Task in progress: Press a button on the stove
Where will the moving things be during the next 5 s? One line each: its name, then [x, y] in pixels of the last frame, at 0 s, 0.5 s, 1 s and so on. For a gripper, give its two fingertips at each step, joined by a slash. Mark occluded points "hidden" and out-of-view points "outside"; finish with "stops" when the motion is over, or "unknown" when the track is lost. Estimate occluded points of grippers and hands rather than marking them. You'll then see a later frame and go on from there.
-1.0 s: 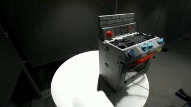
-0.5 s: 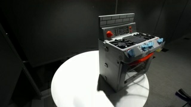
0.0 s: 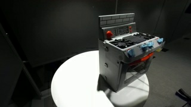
black two-finger robot gripper: outside outside [143, 18]/[158, 18] [140, 21]/[154, 21] [137, 24]/[150, 24] [134, 27]/[146, 26] [132, 27]/[145, 26] [132, 28]/[144, 27] [131, 29]/[144, 27] [135, 25]/[148, 24] [147, 24]/[161, 21]

